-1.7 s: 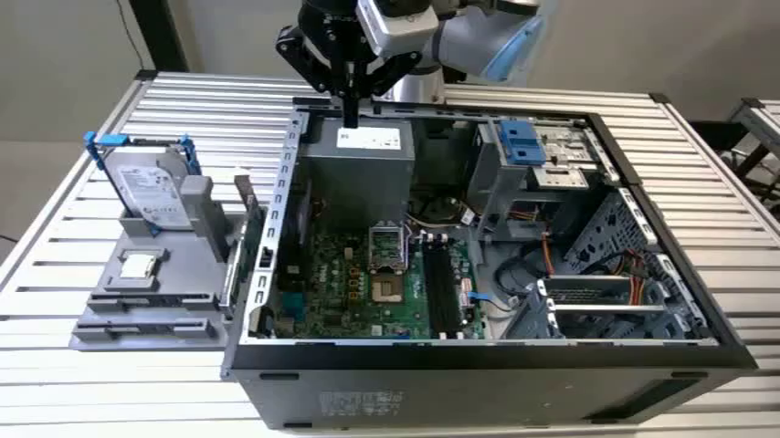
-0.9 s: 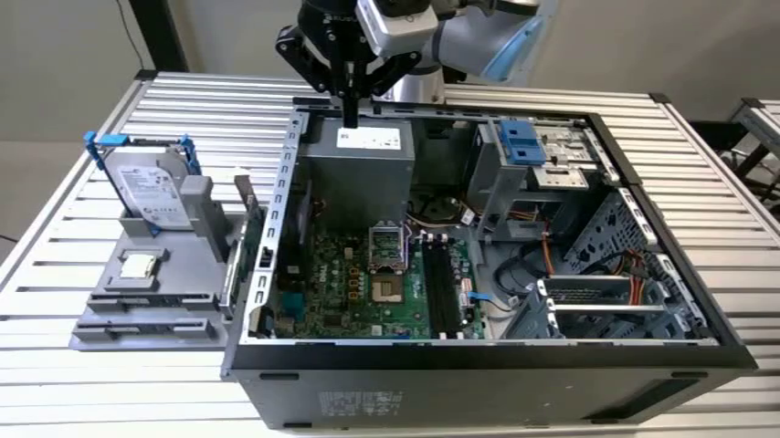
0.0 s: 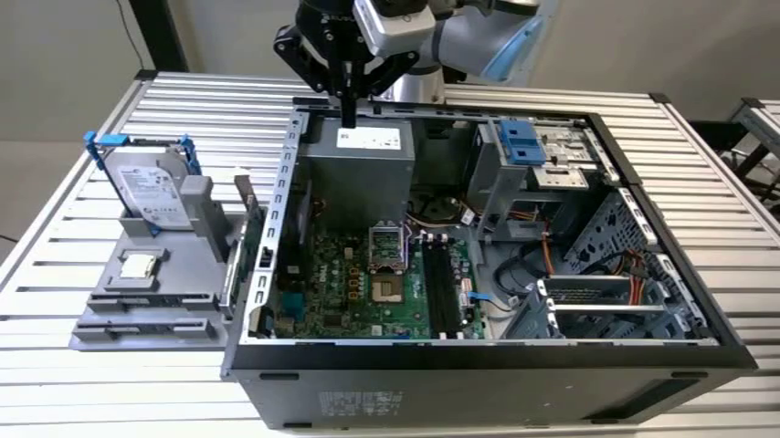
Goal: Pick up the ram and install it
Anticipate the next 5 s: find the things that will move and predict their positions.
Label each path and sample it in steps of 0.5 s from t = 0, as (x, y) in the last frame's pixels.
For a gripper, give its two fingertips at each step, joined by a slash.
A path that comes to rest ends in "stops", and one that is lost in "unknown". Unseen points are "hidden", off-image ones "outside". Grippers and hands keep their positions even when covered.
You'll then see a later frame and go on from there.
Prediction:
gripper: (351, 123)/(351, 123) (347, 123)/(347, 123) (342, 123)/(342, 123) (339, 122)/(339, 122) (334, 122)/(334, 122) (327, 122)/(327, 122) (316, 122)/(316, 122) (308, 121)/(308, 121) (302, 121)/(302, 121) (294, 121)/(294, 121) (284, 121)/(284, 121)

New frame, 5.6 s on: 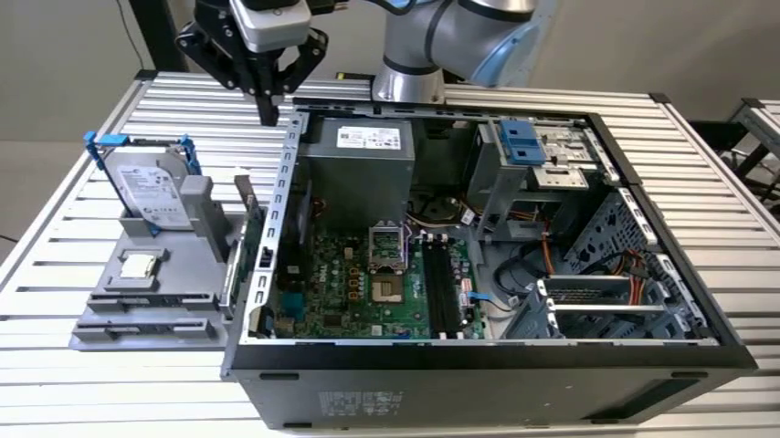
gripper: (273, 120)/(273, 120) (263, 120)/(263, 120) (253, 120)/(253, 120) (243, 119)/(243, 119) (234, 119)/(234, 119) (225, 119)/(225, 119) (220, 119)/(220, 119) (212, 118)/(212, 118) (204, 118)/(204, 118) (195, 118)/(195, 118) (184, 118)/(184, 118)

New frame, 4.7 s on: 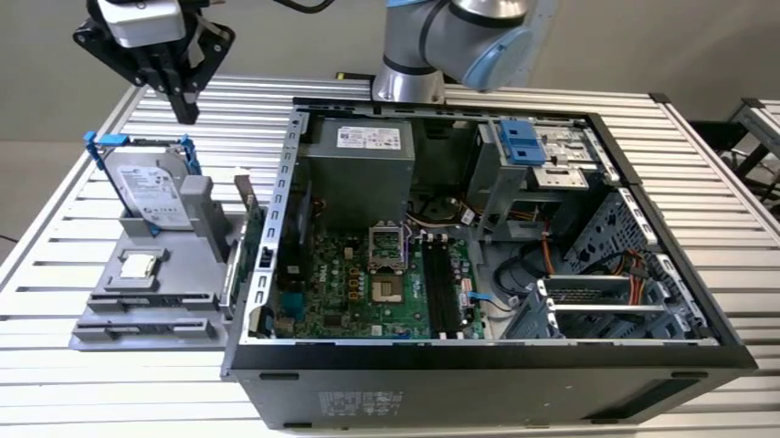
gripper: (191, 118)/(191, 118) (179, 117)/(179, 117) (168, 117)/(168, 117) (160, 117)/(160, 117) (150, 116)/(150, 116) (138, 116)/(138, 116) (126, 116)/(126, 116) (114, 115)/(114, 115) (112, 115)/(112, 115) stops

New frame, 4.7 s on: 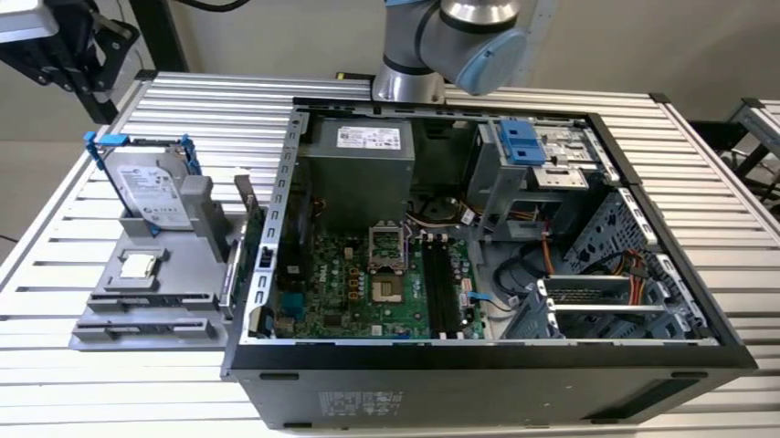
gripper: (109, 117)/(109, 117) (107, 120)/(107, 120) (104, 123)/(104, 123) (102, 126)/(102, 126) (101, 128)/(101, 128) (98, 134)/(98, 134) (96, 138)/(96, 138) (94, 142)/(94, 142) (90, 148)/(90, 148) (87, 153)/(87, 153) (85, 157)/(85, 157)

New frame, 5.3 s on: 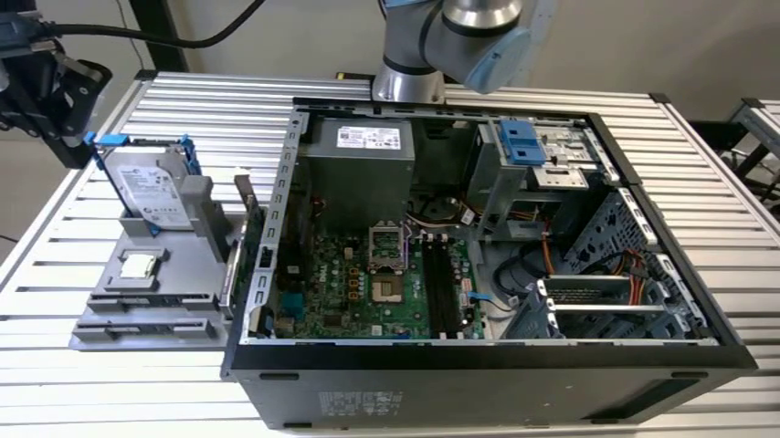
gripper: (83, 160)/(83, 160) (80, 165)/(80, 165) (76, 172)/(76, 172) (72, 180)/(72, 180) (66, 189)/(66, 189) (60, 199)/(60, 199) (56, 206)/(56, 206) stops

